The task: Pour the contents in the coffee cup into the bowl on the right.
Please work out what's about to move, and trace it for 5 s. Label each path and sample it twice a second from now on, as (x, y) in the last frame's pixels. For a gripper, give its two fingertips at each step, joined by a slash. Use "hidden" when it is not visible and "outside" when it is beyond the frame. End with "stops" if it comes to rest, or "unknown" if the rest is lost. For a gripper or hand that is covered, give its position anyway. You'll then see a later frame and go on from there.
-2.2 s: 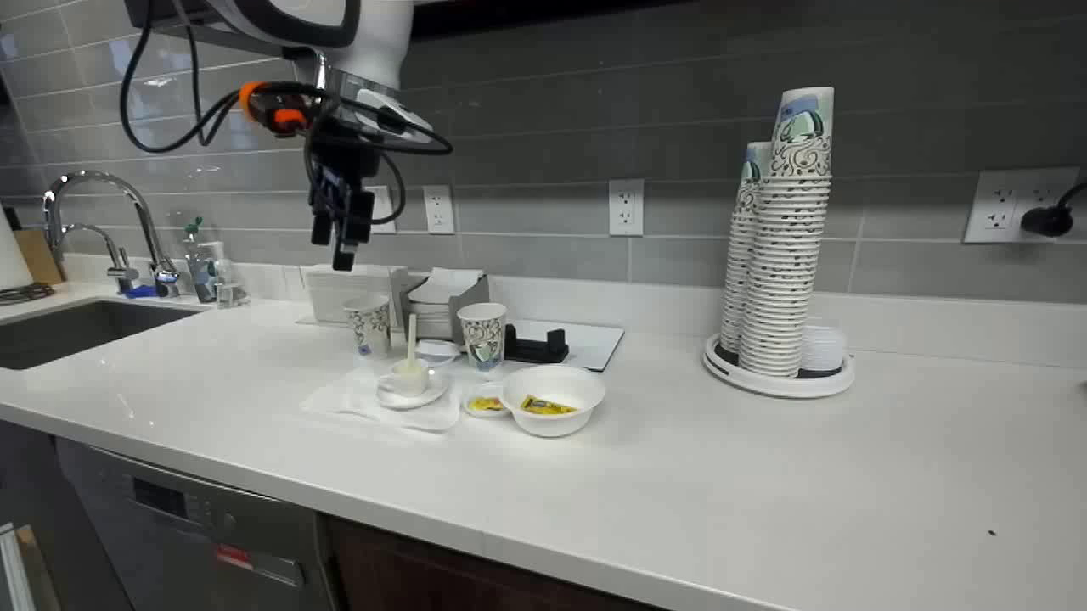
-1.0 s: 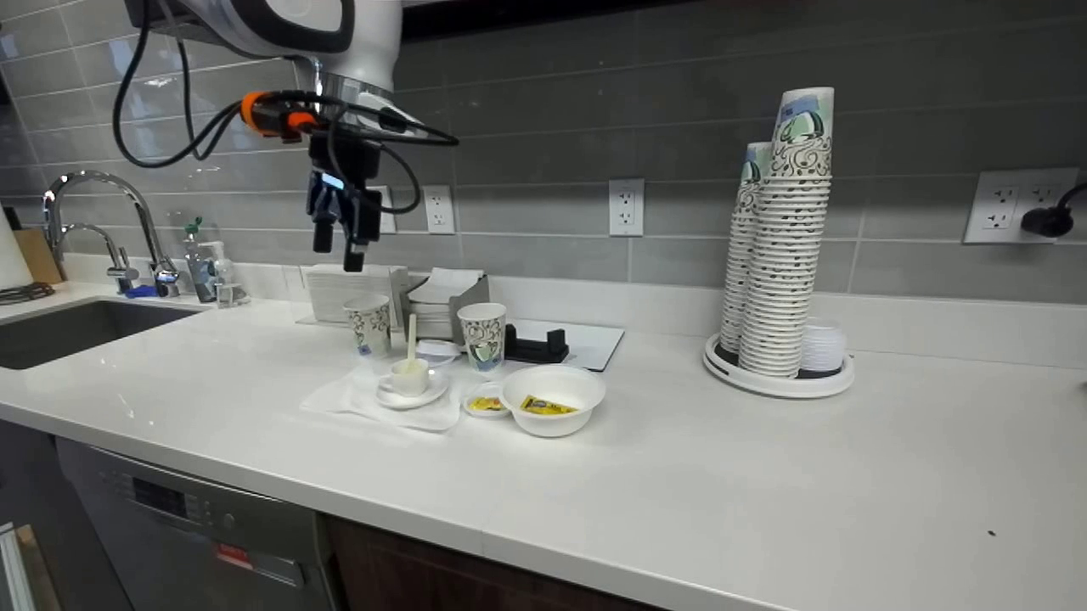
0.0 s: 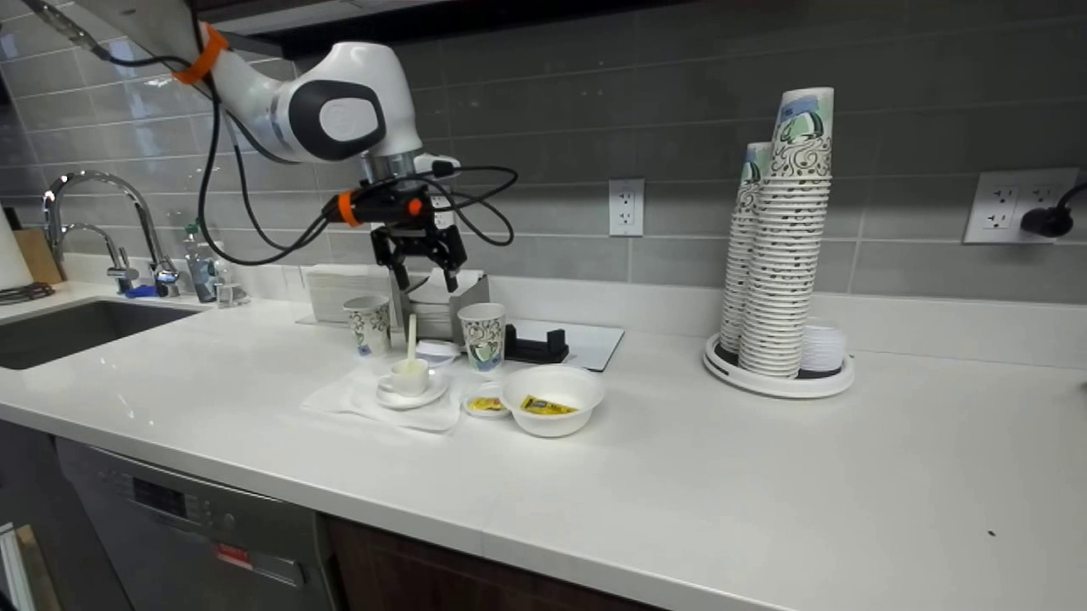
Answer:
patterned paper coffee cup: (482, 336) (482, 336) (482, 336) (482, 336) (481, 338) (490, 317) (466, 316) (439, 316) (419, 316) (439, 322) (462, 328)
gripper: (452, 290)/(408, 289) (461, 308)/(418, 307) (473, 305)/(435, 305) (472, 317)/(447, 317) (464, 320)/(460, 320) (474, 294)/(472, 294) (453, 261)/(452, 261) (418, 279)/(417, 278) (414, 287)/(412, 286) (426, 295)/(425, 294) (462, 302)/(461, 300)

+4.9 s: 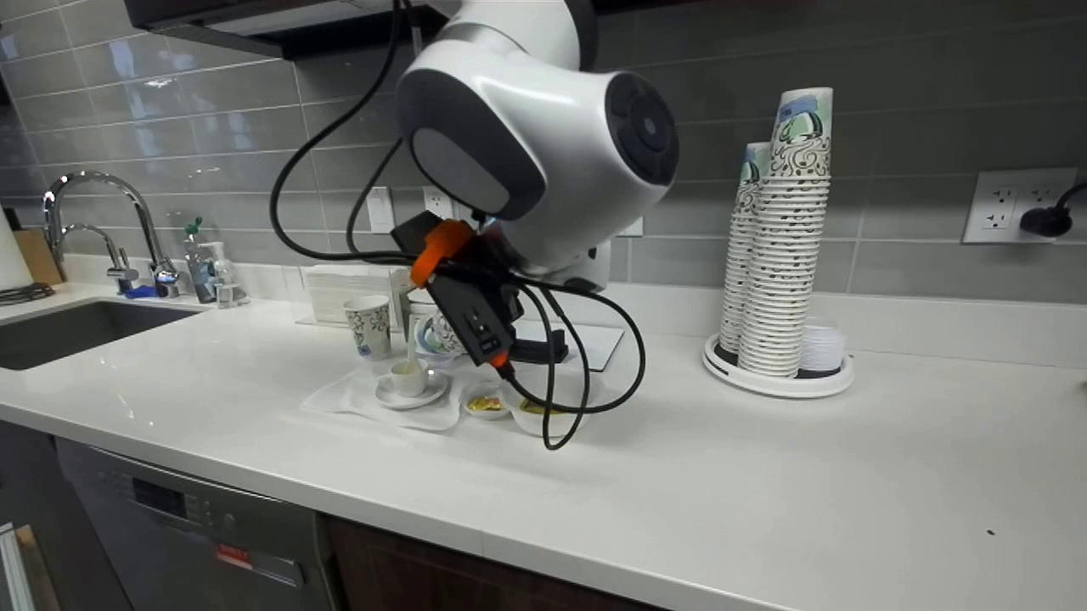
patterned paper coffee cup: (457, 328) (493, 328) (515, 314) (523, 303) (515, 302) (521, 294) (524, 286) (525, 280) stops
gripper: (459, 301)/(458, 299) (496, 308)/(495, 306) (523, 302)/(522, 301) (535, 285)/(534, 283) (526, 293)/(525, 291) (532, 287)/(532, 285) (537, 285)/(536, 283) (534, 279)/(534, 277) stops

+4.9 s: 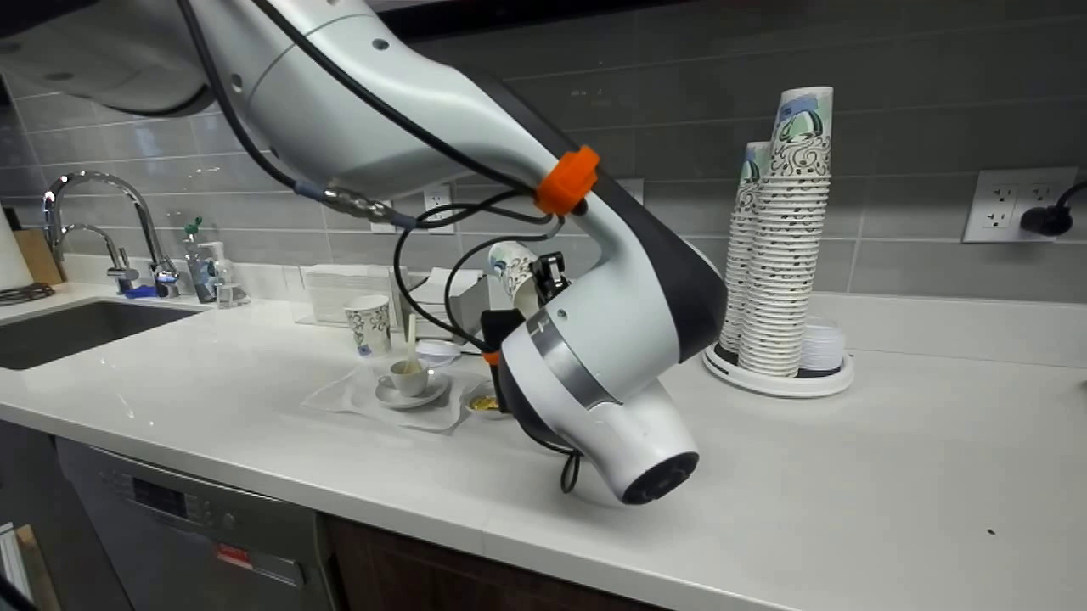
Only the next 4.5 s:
patterned paper coffee cup: (520, 278) (523, 272) (530, 265) (548, 271) (607, 323) (667, 361) (709, 394) (720, 407) (711, 405) (702, 404)
gripper: (532, 274)/(531, 272) (535, 267)/(535, 266) (537, 248)/(536, 246) (550, 248)/(549, 246) (609, 296)/(608, 294) (659, 330)/(657, 329) (703, 370)/(696, 369) (762, 337)/(716, 344) (729, 310)/(663, 317) (643, 294)/(589, 287)

